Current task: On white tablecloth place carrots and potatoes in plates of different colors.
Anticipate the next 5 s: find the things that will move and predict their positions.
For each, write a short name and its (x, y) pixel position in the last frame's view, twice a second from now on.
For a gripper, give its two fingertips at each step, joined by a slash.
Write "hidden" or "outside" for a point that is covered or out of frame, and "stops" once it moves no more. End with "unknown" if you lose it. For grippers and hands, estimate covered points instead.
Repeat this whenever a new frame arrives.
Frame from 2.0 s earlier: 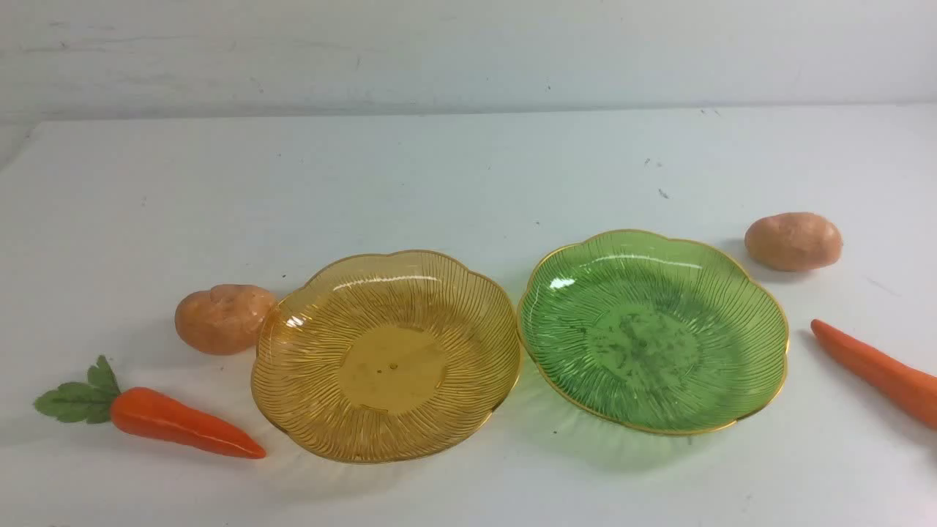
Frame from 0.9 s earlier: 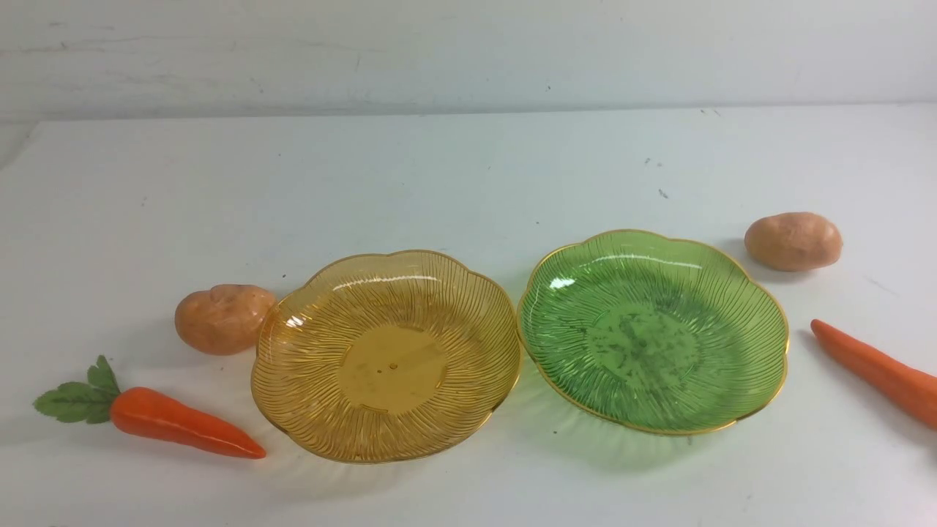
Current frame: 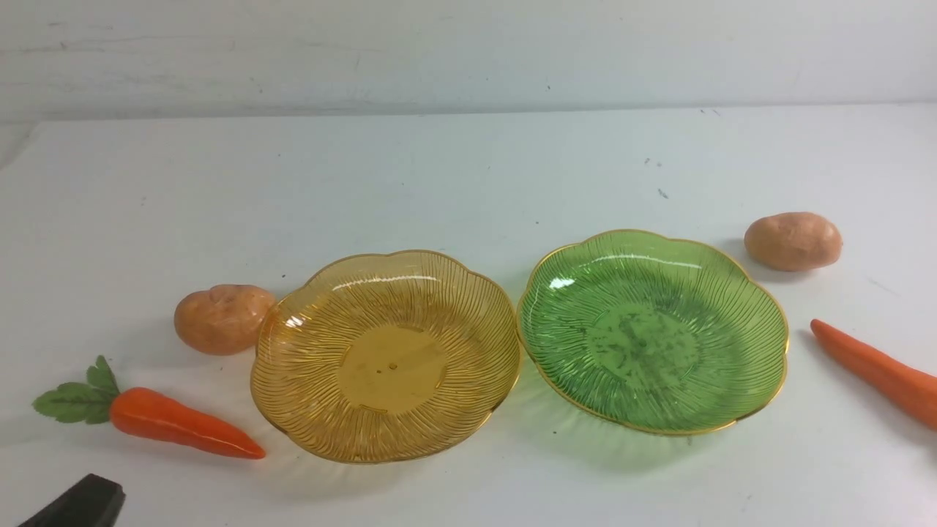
orange carrot with green leaves: (152, 416) (152, 416) (152, 416) (152, 416) (152, 416) (152, 417) (224, 392) (296, 367) (359, 350) (384, 365) (384, 365)
robot's left gripper: (107, 505)/(107, 505) (51, 378)/(51, 378) (169, 417)/(171, 417) (139, 394)/(210, 412) (197, 383)/(215, 428) (184, 409)/(198, 457) (173, 448)/(183, 477) (151, 310)/(169, 325) (389, 313)/(418, 330) (322, 238)/(358, 262) (132, 303)/(153, 311)

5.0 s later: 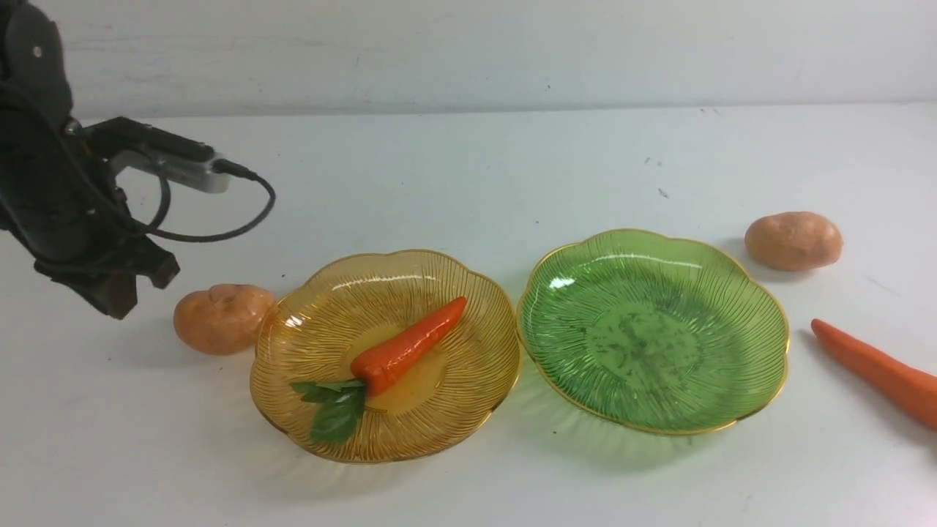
brown potato: (225, 319) (210, 309) (195, 298) (243, 280) (545, 233) (589, 279) (618, 319) (624, 334) stops
robot's left gripper: (132, 303)/(153, 311) (193, 261)/(236, 306) (209, 298)/(249, 340) (169, 272)/(196, 299) (572, 257)/(611, 273) (609, 305)/(656, 341) (599, 313)/(660, 352) (550, 175)/(562, 181) (346, 222)/(346, 223) (308, 262)/(308, 262) (309, 262)/(309, 263)
robot's right gripper: outside outside outside outside outside outside outside outside outside outside (914, 419)/outside

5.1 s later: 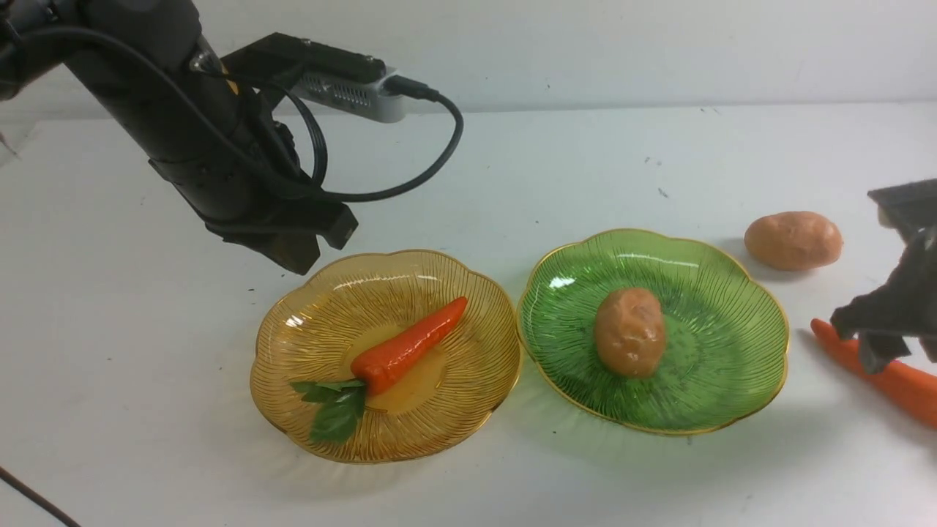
orange carrot with green leaves: (909, 388) (909, 400) (798, 256) (470, 307) (441, 362) (435, 373) stops
brown potato: (794, 242) (794, 242) (794, 242) (794, 242) (794, 242) (794, 242) (794, 242) (807, 236) (810, 234) (816, 220) (786, 221)
robot's left gripper: (309, 262)/(309, 263) (309, 263)/(309, 263) (285, 257)/(285, 257) (142, 180)/(142, 180) (153, 179)/(154, 179) stops
robot's right gripper: (917, 434)/outside (926, 455)/outside (826, 292)/(865, 297) (466, 309)/(494, 314) (438, 305)/(493, 320) (814, 200)/(815, 200) (787, 261)/(851, 242) (805, 289)/(864, 257) (808, 290)/(861, 261) (822, 298)/(875, 270) (816, 220)/(876, 196)

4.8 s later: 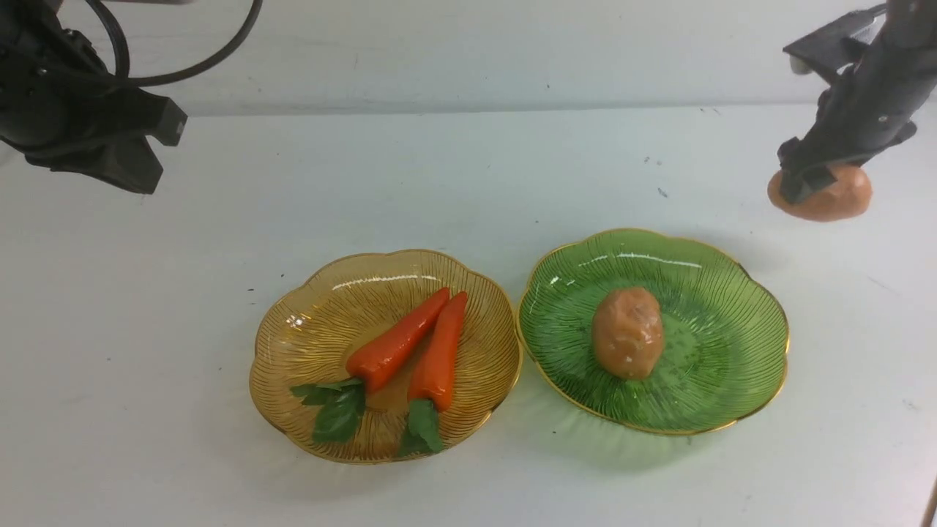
brown potato: (820, 192) (736, 265) (693, 323) (702, 346) stops
robot's left gripper: (152, 179)/(153, 179) (152, 179)/(153, 179) (153, 179)/(153, 179) (153, 179)/(153, 179) (154, 179)/(154, 179) (168, 178)/(168, 178) (168, 178)/(168, 178) (172, 178)/(172, 178) (179, 184)/(179, 184) (170, 170)/(170, 170) (38, 271)/(38, 271)
robot's right gripper: (824, 258)/(881, 232) (773, 208)/(840, 207) (677, 336)/(737, 334) (716, 273)/(793, 269) (912, 271)/(927, 269) outside outside outside outside outside outside

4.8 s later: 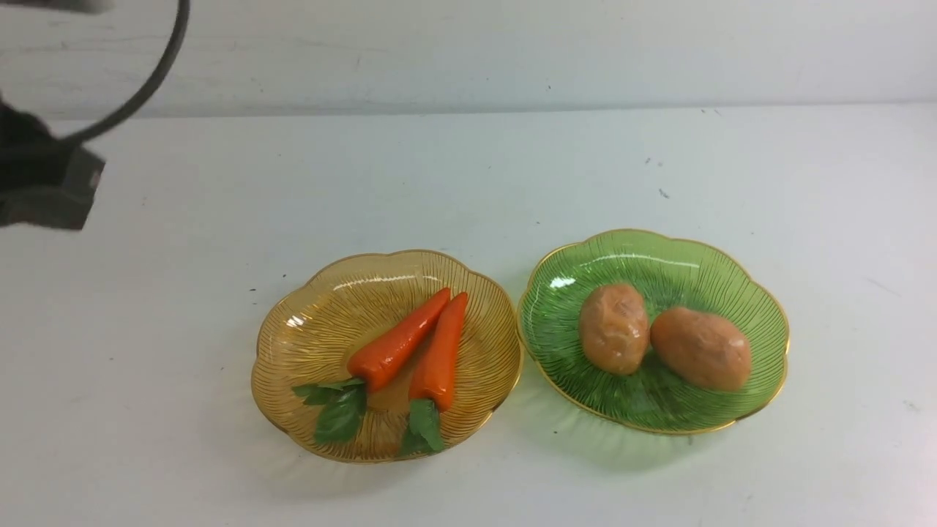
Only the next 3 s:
robot's left gripper: (113, 176)/(113, 176) (26, 434)/(27, 434) (1, 436)/(1, 436) (20, 488)/(20, 489) outside stops

